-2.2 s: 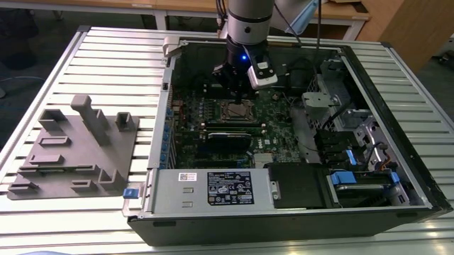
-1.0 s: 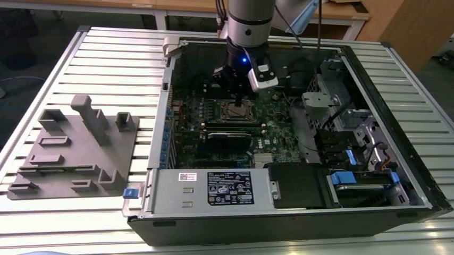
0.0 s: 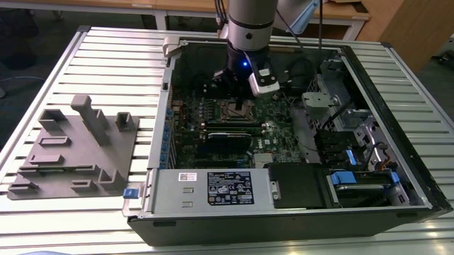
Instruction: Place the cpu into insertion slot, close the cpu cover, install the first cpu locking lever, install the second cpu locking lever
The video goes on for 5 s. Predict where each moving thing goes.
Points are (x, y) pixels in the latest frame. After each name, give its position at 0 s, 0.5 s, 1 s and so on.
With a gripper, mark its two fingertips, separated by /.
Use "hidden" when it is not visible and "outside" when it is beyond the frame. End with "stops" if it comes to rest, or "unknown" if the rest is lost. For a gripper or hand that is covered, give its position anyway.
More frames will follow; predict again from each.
gripper: (239, 107)/(239, 107) (240, 109)/(239, 109) (240, 110)/(240, 110) (240, 111)/(240, 111) (239, 112)/(239, 112) (237, 113)/(236, 113) (236, 113)/(235, 113) (236, 113)/(235, 113) (235, 115)/(235, 115) (235, 117)/(235, 117) (235, 119)/(234, 119)

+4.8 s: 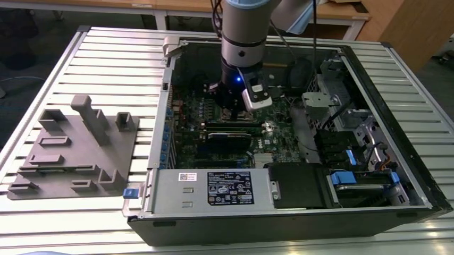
gripper: (235, 118)/(234, 118) (234, 120)/(234, 120) (232, 120)/(232, 120) (228, 120)/(227, 120) (226, 121)/(226, 121) stops

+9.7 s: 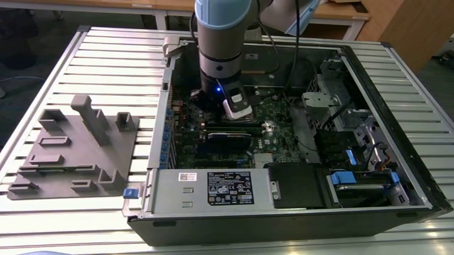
gripper: (218, 119)/(218, 119) (218, 118)/(218, 118) (219, 115)/(218, 115) (219, 112)/(219, 112) (222, 112)/(222, 112) (229, 112)/(229, 112) (236, 112)/(236, 112) (239, 112)/(239, 111) (238, 108)/(238, 108) stops

